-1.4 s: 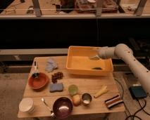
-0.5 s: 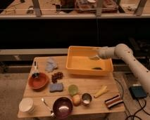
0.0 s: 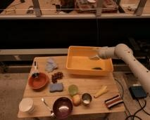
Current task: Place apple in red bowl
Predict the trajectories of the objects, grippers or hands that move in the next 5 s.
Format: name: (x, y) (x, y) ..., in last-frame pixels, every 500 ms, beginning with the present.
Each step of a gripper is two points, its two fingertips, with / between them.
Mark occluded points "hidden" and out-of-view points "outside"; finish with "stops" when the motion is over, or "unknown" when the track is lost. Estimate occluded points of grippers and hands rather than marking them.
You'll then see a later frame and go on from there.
robot's right gripper: (89, 57)/(93, 49) (89, 57)/(93, 49) (89, 57)/(93, 49) (89, 57)/(93, 49) (89, 65)/(92, 55) (90, 73)/(93, 63) (87, 76)/(88, 64) (84, 93)/(83, 79) (85, 98)/(82, 84) (77, 100)/(75, 86) (76, 99)/(76, 90)

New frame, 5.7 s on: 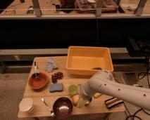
red-yellow apple: (76, 100) (76, 100) (76, 100) (76, 100) (76, 100) (76, 100) (77, 100) (77, 102) (79, 106) stops
green cup: (73, 90) (73, 90) (73, 90) (73, 90) (73, 90) (73, 90) (74, 91) (73, 90) (67, 85) (66, 85) (66, 85)
robot's right gripper: (77, 104)/(78, 85) (76, 104)/(76, 86) (75, 104)/(76, 87) (77, 104)/(78, 87) (76, 104)/(77, 87) (76, 105)/(78, 88) (75, 105)/(77, 88) (75, 106)/(77, 89) (76, 105)/(78, 88) (76, 106)/(77, 89) (77, 109)/(76, 91)

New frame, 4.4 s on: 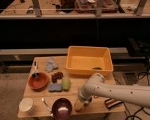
red-yellow apple: (79, 106) (79, 106) (79, 106) (79, 106) (78, 102) (78, 103) (78, 103) (78, 103) (78, 103) stops
robot's right gripper: (75, 106)/(78, 88) (76, 109)/(76, 91) (78, 111)/(76, 92) (77, 109)/(75, 94) (76, 103)/(75, 99) (76, 102)/(76, 101) (76, 102)/(76, 101) (76, 102)/(76, 101) (76, 102)/(76, 101) (77, 102)/(77, 100) (77, 101)/(76, 99)

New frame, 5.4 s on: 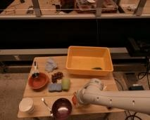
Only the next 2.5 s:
red-yellow apple: (77, 100) (65, 89) (51, 78) (43, 74) (42, 77) (43, 77)
robot's right gripper: (75, 98)/(75, 97) (68, 85)/(68, 84) (49, 75)/(49, 74) (42, 72)/(42, 71) (41, 74)/(41, 73) (43, 77)/(42, 74)

